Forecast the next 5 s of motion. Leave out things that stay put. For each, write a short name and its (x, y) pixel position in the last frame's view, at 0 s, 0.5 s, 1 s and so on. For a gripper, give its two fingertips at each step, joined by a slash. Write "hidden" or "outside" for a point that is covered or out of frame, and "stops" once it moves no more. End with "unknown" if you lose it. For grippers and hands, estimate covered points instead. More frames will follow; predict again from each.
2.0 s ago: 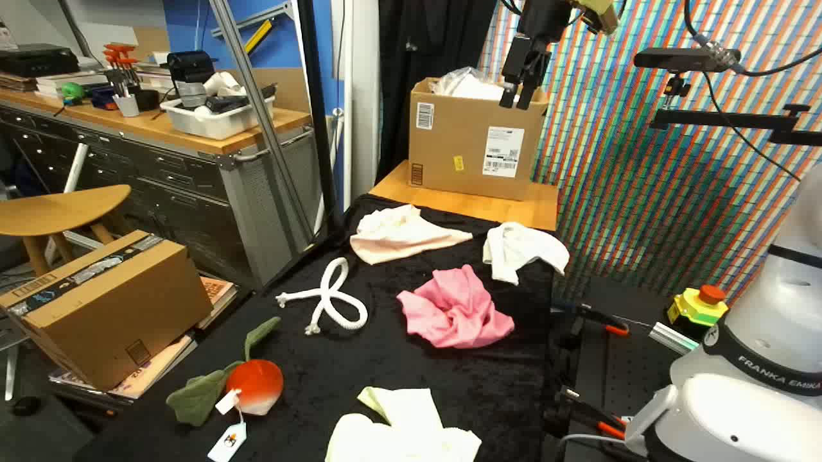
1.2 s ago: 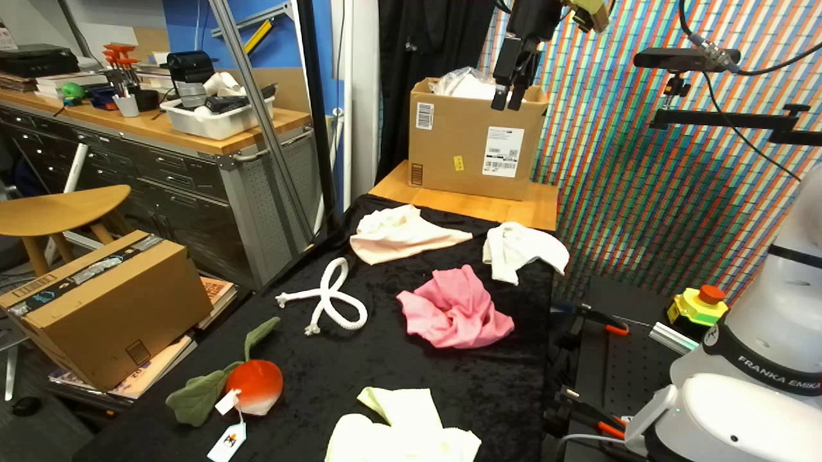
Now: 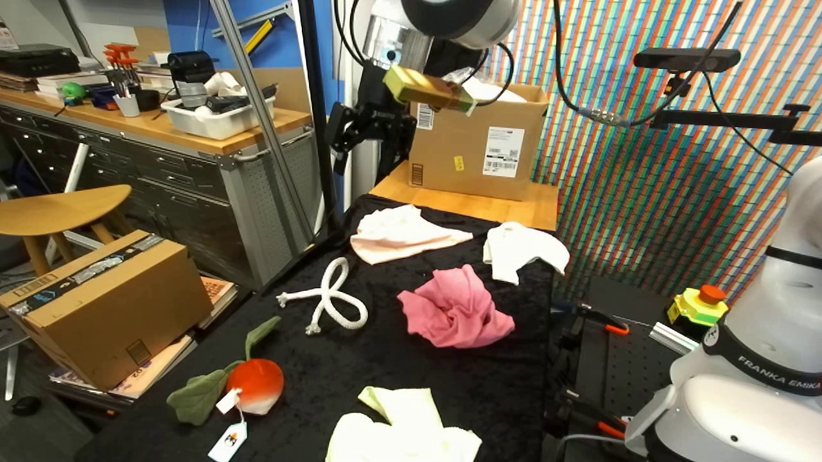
white rope: (327, 298) (327, 298) (327, 298) (327, 298) (327, 297) (327, 296) (327, 294) (343, 268) (369, 228) (394, 194) (394, 201)
gripper: (383, 172)/(341, 173) (358, 216)/(313, 217) (354, 251)/(310, 255) (353, 271)/(311, 277) (345, 275)/(304, 281) (335, 273)/(311, 276) (325, 269)/(321, 269) (341, 248)/(337, 248) (380, 168)/(376, 168) (407, 117)/(404, 117) (392, 135)/(388, 135)

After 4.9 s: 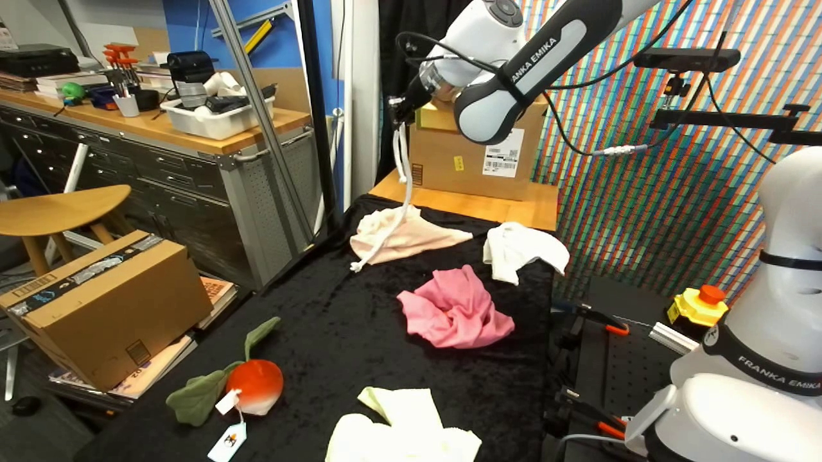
white rope: (394, 199) (391, 217) stops
gripper: (396, 128)/(392, 128) (381, 165)/(377, 166) (397, 171)/(390, 172) (399, 172)/(374, 176) (389, 157)/(355, 165) (386, 168)/(357, 186) (376, 194)/(359, 221) (348, 232)/(334, 263) (318, 278)/(302, 315) (303, 311)/(286, 351) (283, 331)/(262, 374)

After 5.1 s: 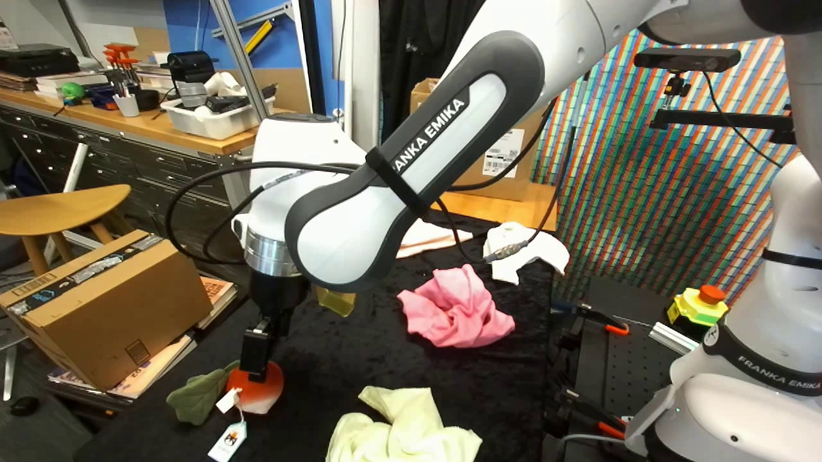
red plush radish with green leaves: (235, 382) (235, 382) (235, 384) (235, 385) (231, 386) (234, 380) (286, 311) (339, 249) (384, 209) (405, 205) (411, 213)
gripper: (280, 334)/(259, 377) (271, 355)/(248, 402) (266, 365)/(240, 412) (265, 369)/(242, 411) (259, 378)/(251, 393) (258, 375)/(255, 380) (291, 316)/(289, 320) (349, 230)/(346, 232) (386, 192)/(383, 193) (405, 197)/(402, 198) (411, 202)/(396, 206)

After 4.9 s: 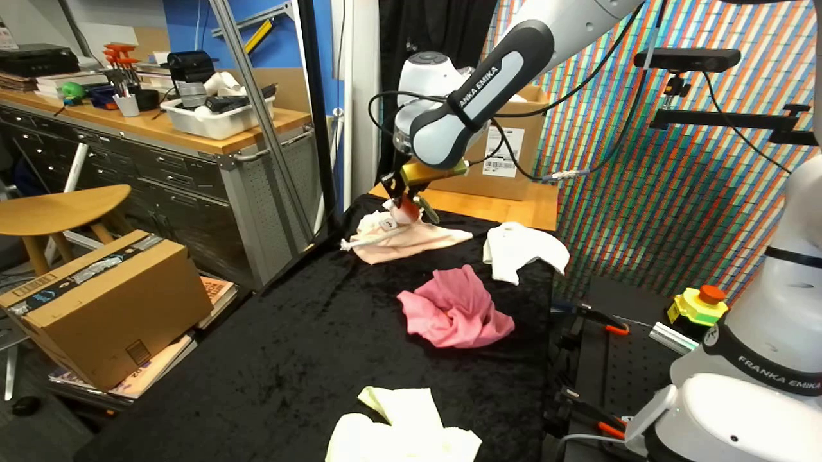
gripper: (408, 202)/(399, 205) (418, 198)/(391, 205) (431, 185)/(399, 191) (475, 186)/(443, 191) (513, 213)/(481, 219) (533, 229)/(503, 238) (540, 240)/(514, 251) (537, 253)/(515, 266) (526, 253)/(504, 265) (517, 245)/(494, 255) (514, 236)/(489, 247)

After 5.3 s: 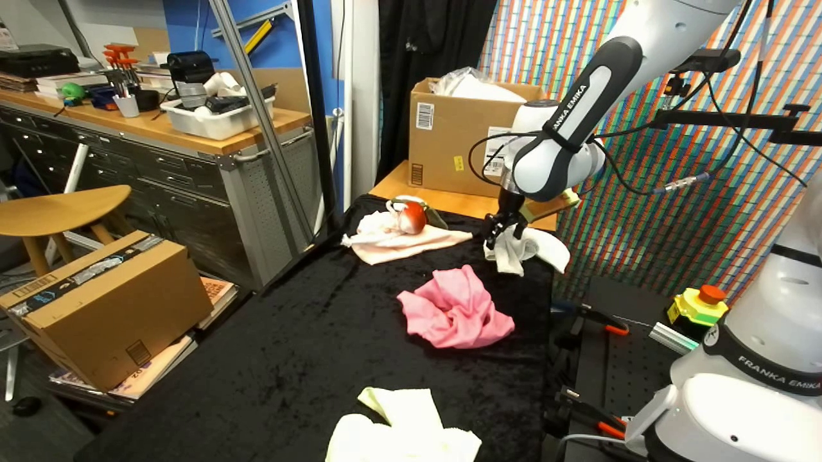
white cloth: (524, 249) (524, 249) (522, 247) (505, 234) (465, 210) (428, 196) (407, 195) (403, 208) (399, 218) stops
gripper: (515, 237)/(491, 247) (508, 243)/(497, 248) (503, 245)/(500, 246) (487, 217)/(485, 218) (460, 175)/(457, 176) (418, 159)/(416, 160) (394, 155)/(392, 156) (404, 163)/(389, 166) (415, 167)/(385, 172) (438, 196)/(411, 204) (472, 233)/(451, 246)

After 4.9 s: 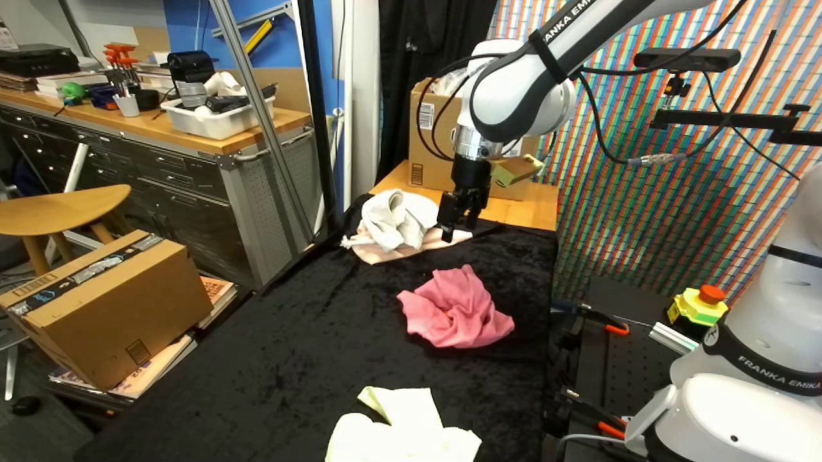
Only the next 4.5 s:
pink cloth: (455, 311) (455, 311) (455, 312) (455, 313) (454, 315) (453, 317) (450, 310) (434, 261) (422, 213) (422, 200)
gripper: (469, 227)/(447, 240) (481, 264)/(466, 279) (473, 283)/(460, 298) (473, 287)/(461, 304) (473, 290)/(461, 308) (468, 299)/(460, 312) (459, 295)/(458, 298) (441, 232)/(439, 234) (420, 163)/(416, 163) (415, 147)/(411, 147)

